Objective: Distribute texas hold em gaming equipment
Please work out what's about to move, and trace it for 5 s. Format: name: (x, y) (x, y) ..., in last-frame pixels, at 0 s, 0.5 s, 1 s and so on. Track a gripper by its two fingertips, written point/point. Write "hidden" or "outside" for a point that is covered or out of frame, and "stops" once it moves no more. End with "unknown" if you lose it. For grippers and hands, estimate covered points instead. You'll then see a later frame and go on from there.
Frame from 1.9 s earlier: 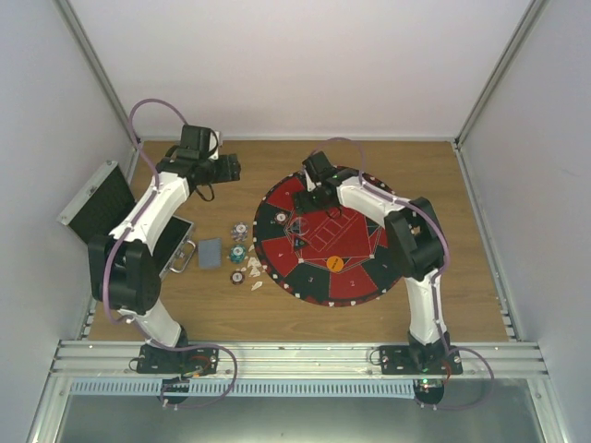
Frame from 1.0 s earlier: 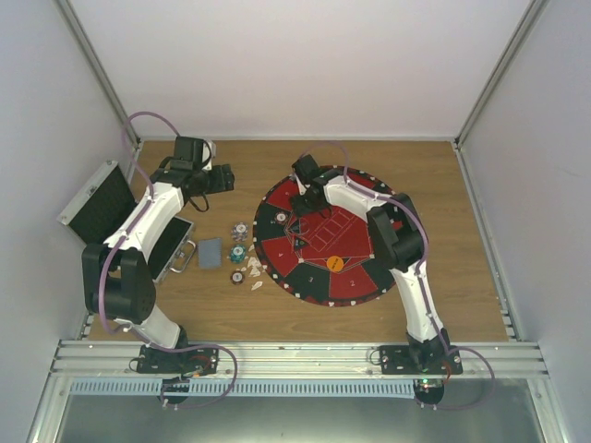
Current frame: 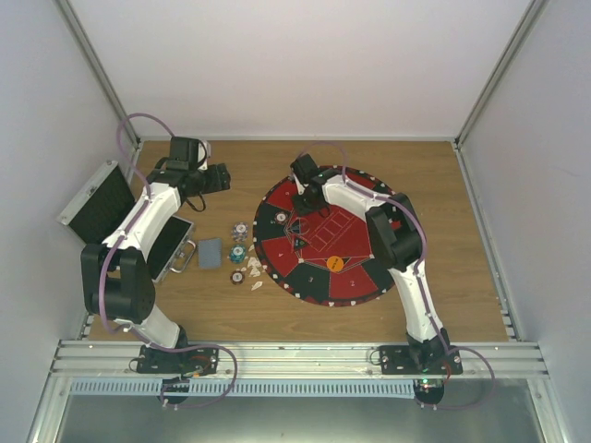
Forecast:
robot's left gripper: (204, 182)/(228, 177) (202, 177)/(227, 171) (202, 176)/(227, 170) (201, 176)/(225, 170) (201, 176)/(226, 169) (201, 177)/(226, 170) (202, 192)/(226, 186) (218, 248)/(243, 244) (222, 278)/(246, 274) (226, 280)/(247, 278) (227, 279)/(245, 278)
robot's right gripper: (300, 210)/(310, 205) (307, 200)/(317, 196) (305, 193)/(315, 189) (313, 183)/(323, 180) (318, 181)/(328, 177) (317, 180)/(332, 176) (310, 176)/(331, 170) (324, 150)/(350, 146) (357, 156)/(386, 157) stops

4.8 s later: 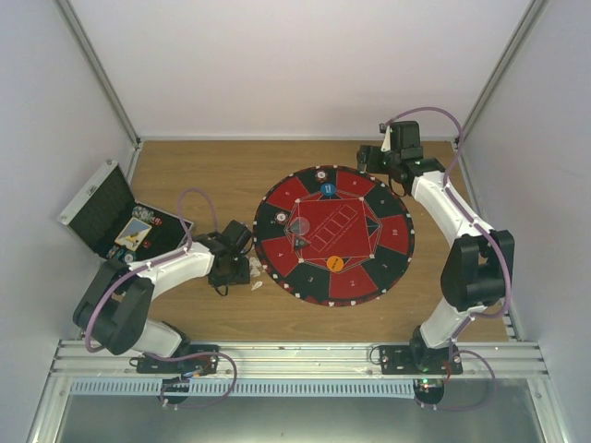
robot's left gripper: (227, 280)/(245, 278) (227, 280)/(245, 278) (229, 280)/(245, 280) (231, 280)/(245, 280) (241, 279)/(254, 280) (245, 276)/(259, 277) (236, 283)/(249, 283) stops

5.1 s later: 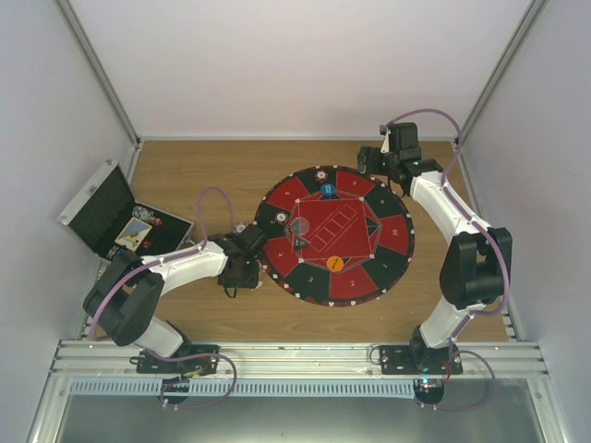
robot's left gripper: (238, 282)/(251, 282) (237, 281)/(250, 281) (237, 282)/(250, 282) (238, 282)/(251, 282) (237, 282)/(254, 282) (237, 282)/(253, 283) (243, 283)/(259, 285) (244, 285)/(258, 288) (248, 283)/(261, 286) (251, 284)/(264, 287) (259, 277)/(272, 281)
robot's right gripper: (359, 157)/(388, 160) (360, 157)/(389, 159) (360, 157)/(389, 160) (360, 157)/(389, 160) (360, 157)/(389, 160) (360, 157)/(389, 160) (359, 161)/(389, 163) (361, 168)/(390, 170) stops

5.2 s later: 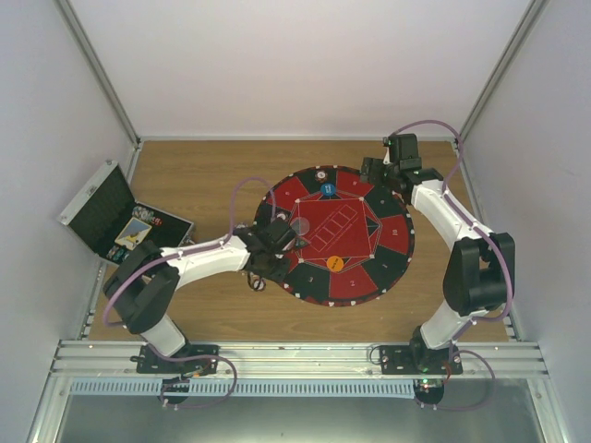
robot's left gripper: (273, 270)/(285, 275) (308, 276)/(318, 284) (335, 277)/(343, 286) (335, 275)/(345, 287) (314, 244)/(330, 256) (231, 240)/(256, 238) (227, 247)/(250, 245) (227, 252)/(249, 250) (229, 253)/(246, 252) stops
robot's right gripper: (363, 169)/(393, 172) (369, 164)/(399, 168) (371, 167)/(402, 170) (372, 166)/(403, 169) (373, 163)/(405, 166) stops

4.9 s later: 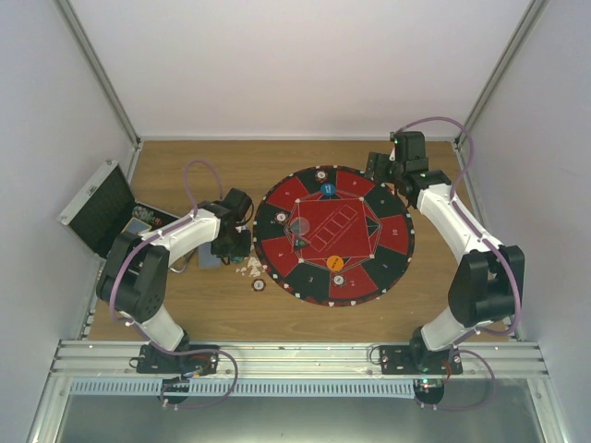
green poker chip stack: (237, 251) hidden hidden hidden hidden hidden (283, 235) stops
robot's left gripper: (231, 253)/(244, 253) (231, 248)/(244, 248) (272, 231)/(285, 233) (276, 236)/(288, 238) (277, 235)/(289, 238) (276, 234)/(291, 237) (270, 229)/(286, 232) (231, 253)/(250, 254) (227, 255)/(250, 254) stops

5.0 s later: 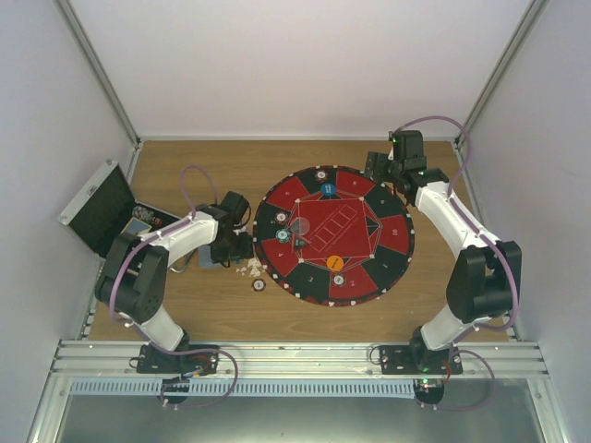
robot's left gripper: (227, 259)/(249, 256) (228, 259)/(247, 256) (229, 258)/(248, 255) (231, 255)/(246, 253) (230, 255)/(247, 252) (230, 255)/(246, 253) (231, 255)/(245, 253) (231, 254)/(244, 252) (236, 248)/(249, 247) (288, 208)/(300, 209) (295, 194)/(306, 195)

